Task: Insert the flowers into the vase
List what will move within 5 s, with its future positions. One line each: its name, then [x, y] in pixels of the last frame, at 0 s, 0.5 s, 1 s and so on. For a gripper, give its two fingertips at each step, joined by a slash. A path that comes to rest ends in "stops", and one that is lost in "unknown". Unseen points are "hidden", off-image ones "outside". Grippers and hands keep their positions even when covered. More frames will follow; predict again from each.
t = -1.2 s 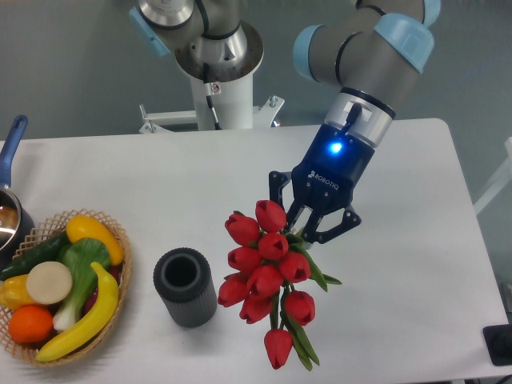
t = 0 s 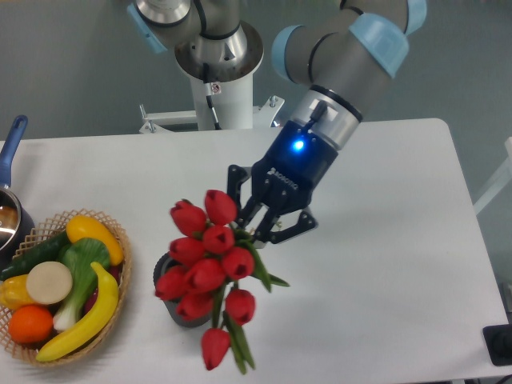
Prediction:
red tulip bouquet: [215, 270] [182, 250] [148, 230] [136, 216] [143, 230] [147, 243] [153, 251] [164, 256] [174, 264] [179, 269] [180, 270]
gripper: [237, 261]/[225, 252] [190, 245]/[179, 233] [163, 245]/[155, 231] [155, 235]/[148, 222] [155, 242]/[148, 228] [155, 254]/[148, 240] [156, 260]/[149, 247] [168, 264]/[161, 251] [177, 271]/[170, 259] [182, 277]/[175, 264] [183, 277]/[175, 264]

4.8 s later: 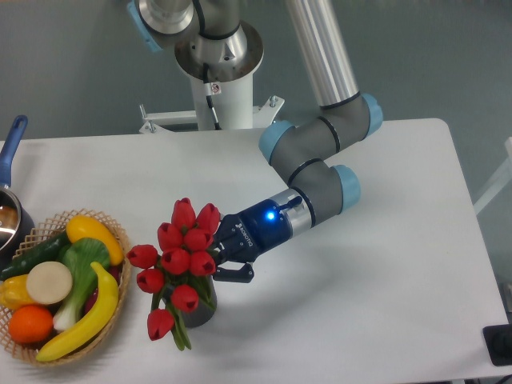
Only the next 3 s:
red tulip bouquet: [180, 270] [179, 270] [171, 270] [170, 271] stops
gripper: [182, 276]/[175, 264] [182, 278]/[174, 264] [188, 284]/[173, 258] [192, 288]/[173, 254] [210, 290]/[181, 245] [232, 273]/[201, 234] [298, 230]/[257, 202]

